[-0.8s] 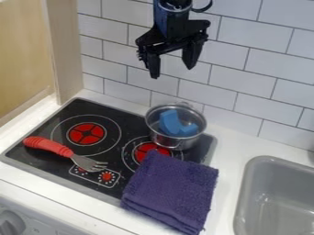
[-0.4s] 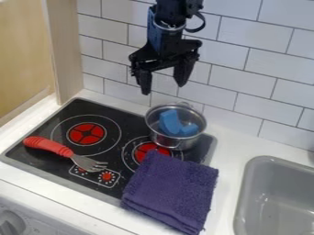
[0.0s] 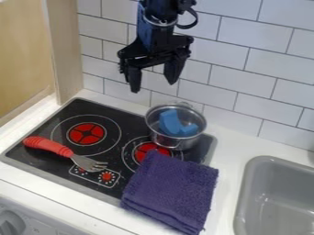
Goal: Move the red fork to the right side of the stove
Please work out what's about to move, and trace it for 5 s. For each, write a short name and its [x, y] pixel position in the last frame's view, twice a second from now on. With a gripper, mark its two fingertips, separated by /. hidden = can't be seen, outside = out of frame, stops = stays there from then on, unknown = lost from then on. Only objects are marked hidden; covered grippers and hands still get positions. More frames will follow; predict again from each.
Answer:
red-handled fork: [65, 154] [65, 154] [65, 154] [65, 154] [63, 155] [62, 156] [62, 157] [70, 126] [87, 104] [98, 100] [100, 105]
black robot gripper: [135, 92]/[172, 84] [102, 110]/[136, 97] [69, 129]/[100, 110] [54, 143]/[81, 124] [51, 154]/[73, 137] [49, 163]/[66, 148] [50, 163]/[66, 148] [60, 133]/[73, 120] [77, 110]/[89, 98] [89, 105]/[100, 94] [91, 111]/[105, 99]

